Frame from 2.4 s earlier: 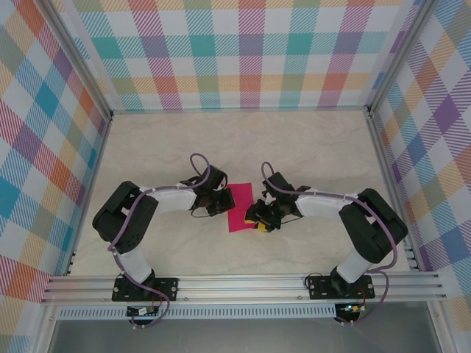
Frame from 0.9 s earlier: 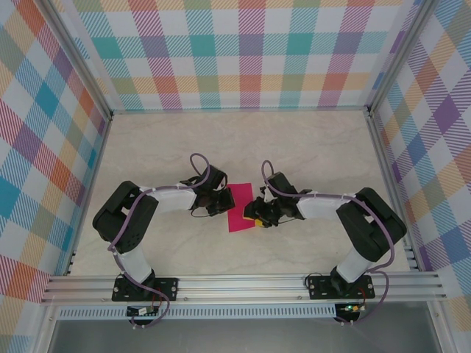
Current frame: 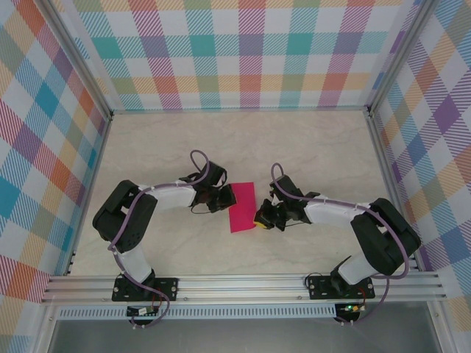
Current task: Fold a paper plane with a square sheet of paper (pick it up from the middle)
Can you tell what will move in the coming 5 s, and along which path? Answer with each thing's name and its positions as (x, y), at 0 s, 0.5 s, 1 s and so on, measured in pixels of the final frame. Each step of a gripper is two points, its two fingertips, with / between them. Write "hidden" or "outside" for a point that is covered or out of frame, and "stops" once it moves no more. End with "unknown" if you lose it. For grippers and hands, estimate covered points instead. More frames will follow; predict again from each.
robot's left gripper: (234, 203)/(234, 203) (231, 198)/(231, 198) (230, 198)/(231, 198) (231, 198)/(231, 198) (231, 198)/(231, 198) (231, 199)/(231, 199) (231, 199)/(231, 199) (227, 201)/(227, 201) (224, 212)/(224, 212) stops
robot's right gripper: (255, 223)/(255, 223) (253, 220)/(253, 220) (247, 213)/(248, 213) (238, 211)/(238, 211) (236, 210)/(236, 210) (237, 210)/(237, 210) (238, 212)/(238, 212) (238, 212)/(238, 212) (237, 211)/(239, 212) (232, 209)/(240, 213) (233, 210)/(239, 212)

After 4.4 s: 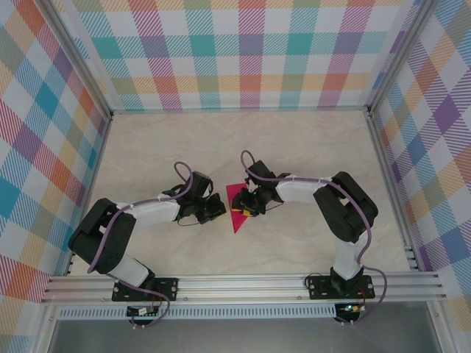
robot's left gripper: (225, 213)/(225, 212) (227, 212)/(227, 212) (229, 212)/(229, 212) (231, 213)/(231, 213) (236, 217)/(236, 217) (238, 222)/(238, 222) stops
robot's right gripper: (233, 210)/(241, 213) (233, 210)/(240, 212) (234, 210)/(238, 211) (235, 210)/(237, 211) (235, 210)/(237, 211) (235, 210)/(238, 211) (235, 210)/(238, 211) (235, 209)/(238, 211) (234, 205)/(237, 206) (244, 212)/(246, 213) (239, 210)/(241, 212)

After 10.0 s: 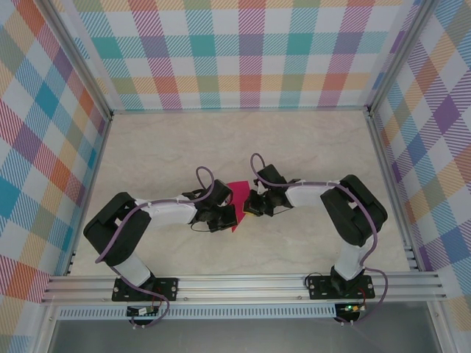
robot's right gripper: (245, 211)/(245, 211) (255, 196)/(255, 196) (244, 205)/(244, 206) (245, 207)/(245, 208) (254, 190)/(255, 190) (241, 211)/(241, 211) stops

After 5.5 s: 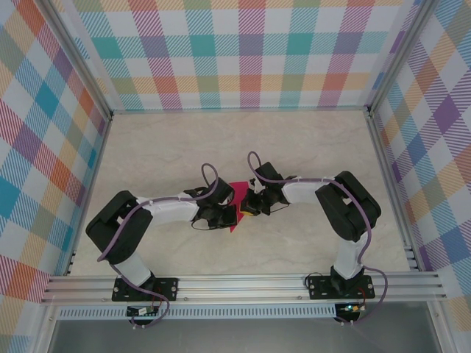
pink-red paper sheet: (236, 203) (236, 203) (236, 204) (236, 204) (235, 204) (235, 204) (235, 204) (235, 204) (238, 202) (256, 192) (252, 203)
robot's left gripper: (234, 224)/(235, 224) (233, 227)/(233, 227) (232, 227)/(232, 227) (232, 227)/(232, 227) (231, 215)/(234, 215) (233, 211)/(234, 211) (229, 213)/(229, 213) (229, 213)/(229, 213) (225, 212)/(230, 211) (219, 191)/(231, 190) (219, 199)/(238, 202)
robot's right gripper: (241, 212)/(241, 212) (240, 212)/(240, 212) (237, 218)/(237, 218) (255, 198)/(255, 198) (254, 198)/(261, 202) (251, 200)/(260, 206) (245, 205)/(254, 211) (242, 204)/(247, 208) (246, 205)/(246, 205) (259, 189)/(259, 189) (256, 201)/(256, 201)

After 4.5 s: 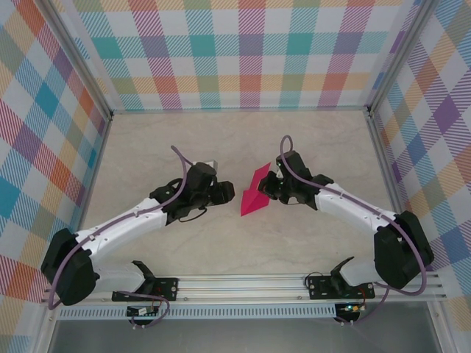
pink-red paper sheet: (256, 192) (252, 203) (252, 204) (251, 204) (250, 204) (250, 205) (249, 205) (248, 206) (246, 208) stops
robot's left gripper: (219, 191)/(231, 190) (218, 199)/(238, 202) (227, 203)/(244, 214) (237, 207)/(245, 215) (239, 211)/(244, 215) (241, 210)/(245, 215) (243, 209)/(245, 211) (242, 212)/(243, 213) (239, 212)/(240, 212) stops
robot's right gripper: (259, 189)/(259, 189) (256, 201)/(256, 201) (257, 204)/(257, 204) (254, 200)/(254, 200) (251, 200)/(251, 200) (250, 202)/(250, 202) (250, 203)/(250, 204) (247, 188)/(260, 200) (243, 195)/(254, 203) (241, 199)/(251, 206) (241, 202)/(251, 208)

